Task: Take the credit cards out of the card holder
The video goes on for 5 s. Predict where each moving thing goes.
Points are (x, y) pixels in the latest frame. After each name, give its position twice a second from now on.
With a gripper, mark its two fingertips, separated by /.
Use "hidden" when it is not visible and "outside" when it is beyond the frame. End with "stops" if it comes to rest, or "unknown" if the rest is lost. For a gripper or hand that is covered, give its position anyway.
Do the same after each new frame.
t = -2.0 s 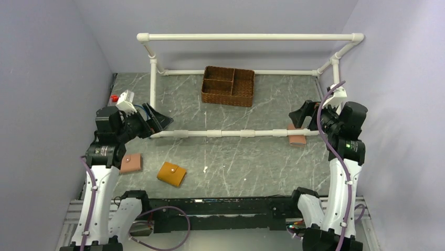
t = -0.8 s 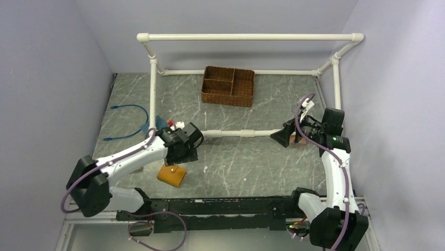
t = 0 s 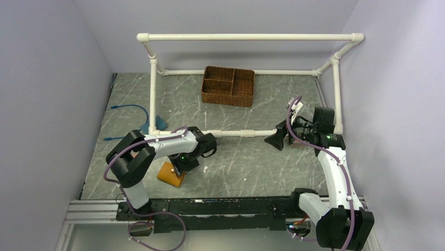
orange card holder: (172, 174) (167, 177) (208, 162) (229, 161) (232, 161) (232, 160) (232, 159) (232, 159) (232, 159) (232, 159) (234, 162)
left gripper: (177, 175)/(183, 172) (178, 173)/(182, 172) (210, 162)/(217, 162) (232, 166)/(239, 166) (233, 166)/(237, 168) (231, 165)/(230, 169) (228, 164)/(222, 170) (224, 162)/(218, 167) stops
right gripper: (264, 140)/(281, 150) (264, 141)/(280, 151) (262, 142)/(280, 152) (262, 143)/(279, 153) (257, 149)/(274, 158) (252, 157)/(267, 163) (247, 164)/(261, 168) (238, 161)/(251, 165) (234, 158)/(244, 162) stops

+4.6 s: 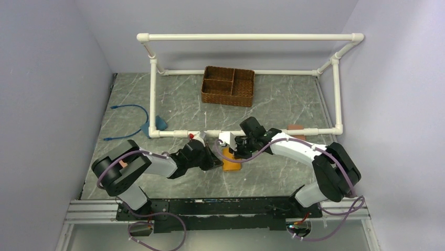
orange card holder: (232, 159) (234, 163) (235, 168) (234, 170) (240, 170) stops
left gripper: (223, 163)/(220, 165) (223, 164)/(220, 167) (225, 167)/(222, 169) (232, 170)/(227, 174) (232, 169)/(228, 172) (232, 168)/(228, 171) (232, 166)/(228, 169) (241, 165)/(237, 168) (250, 165)/(246, 167) (250, 165)/(246, 168) (244, 167)/(240, 170)
right gripper: (234, 155)/(243, 159) (236, 159)/(241, 161) (237, 162)/(240, 164) (240, 161)/(243, 163) (250, 159)/(255, 162) (255, 157)/(261, 161) (256, 155)/(261, 160) (258, 150)/(265, 156) (261, 146)/(269, 152) (260, 147)/(268, 152) (256, 154)/(262, 158)

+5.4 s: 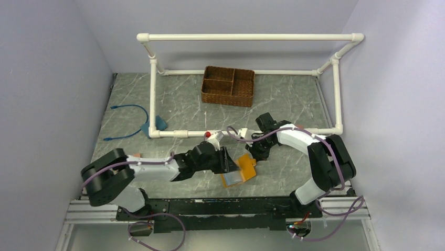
left gripper: (240, 168)/(236, 171) (232, 166)/(227, 169) (232, 172)/(228, 176) (234, 172)/(230, 176) (236, 172)/(231, 175) (236, 173)/(232, 177) (237, 174)/(232, 177) (240, 170)/(236, 174) (248, 167)/(243, 171) (249, 163)/(244, 167) (245, 161)/(240, 165)

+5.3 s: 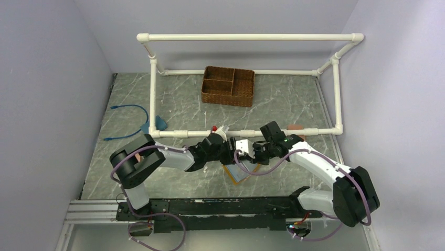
orange card holder: (243, 168) (244, 167) (244, 167) (245, 168) (245, 169) (245, 170) (242, 170) (238, 169) (234, 166) (236, 161) (239, 159)
left gripper: (242, 159)/(237, 163) (239, 162)/(234, 166) (237, 167)/(232, 170) (238, 166)/(233, 170) (239, 165)/(234, 169) (241, 163)/(236, 167) (239, 164)/(235, 167) (234, 166)/(231, 168) (229, 164)/(227, 166) (231, 159)/(229, 161) (233, 158)/(232, 160)
right gripper: (250, 160)/(255, 163) (247, 157)/(252, 161) (245, 164)/(250, 166) (245, 167)/(250, 168) (243, 168)/(247, 168) (243, 165)/(247, 165) (243, 163)/(246, 164) (239, 166)/(242, 166) (237, 165)/(240, 166) (237, 161)/(240, 163) (239, 159)/(241, 160)

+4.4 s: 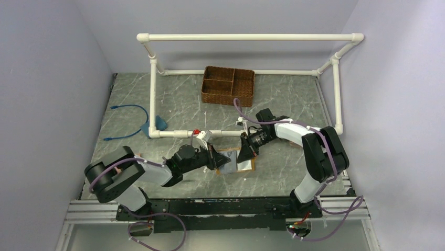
left gripper: (231, 159)/(229, 162) (233, 158)/(231, 160) (235, 156)/(234, 159) (236, 156)/(235, 158) (239, 155)/(237, 157) (237, 157)/(235, 159) (235, 159)/(234, 161) (235, 160)/(233, 162) (232, 161)/(231, 163) (227, 162)/(225, 164) (214, 155)/(220, 164)

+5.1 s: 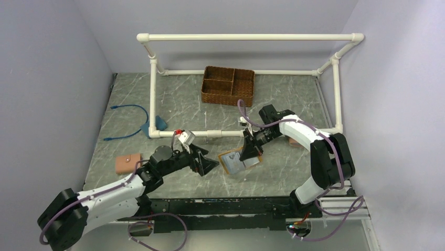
orange card holder: (240, 160) (240, 162) (240, 164) (240, 166) (232, 166) (227, 169) stops
grey credit card: (235, 165) (235, 166) (235, 167) (236, 168) (238, 167) (238, 164) (242, 152) (247, 107) (245, 83) (244, 85) (243, 89)
left gripper: (209, 152)/(219, 163) (215, 157)/(221, 165) (221, 162)/(223, 168) (227, 168)/(225, 170) (219, 170)/(218, 172) (213, 169)/(212, 172) stops
right gripper: (239, 159)/(241, 161) (239, 161)/(241, 162) (239, 162)/(241, 164) (239, 164)/(241, 165) (239, 162)/(241, 164) (242, 159)/(244, 161) (247, 150)/(249, 151) (251, 106)/(253, 108) (248, 82)/(250, 84) (250, 81)/(252, 86) (251, 83)/(255, 90)

